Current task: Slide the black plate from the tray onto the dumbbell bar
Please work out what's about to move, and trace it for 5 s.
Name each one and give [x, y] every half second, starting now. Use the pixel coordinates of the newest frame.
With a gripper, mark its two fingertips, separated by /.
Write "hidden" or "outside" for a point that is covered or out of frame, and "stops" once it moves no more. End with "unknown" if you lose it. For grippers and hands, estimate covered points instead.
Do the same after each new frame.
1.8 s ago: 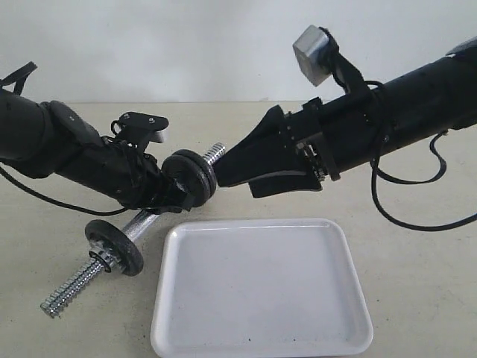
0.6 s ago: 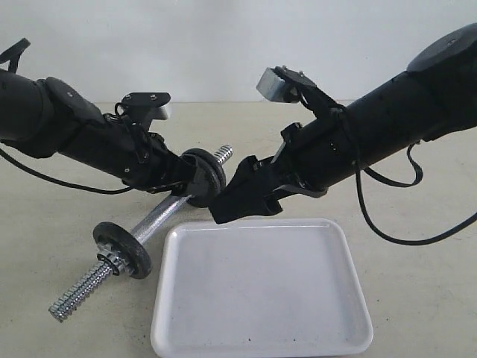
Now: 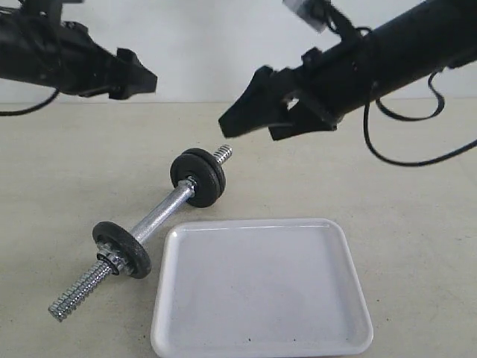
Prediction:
robot's left gripper: [115, 78]/[157, 86] outside outside stops
robot's right gripper: [219, 133]/[265, 138] outside outside outside outside outside outside outside outside outside outside

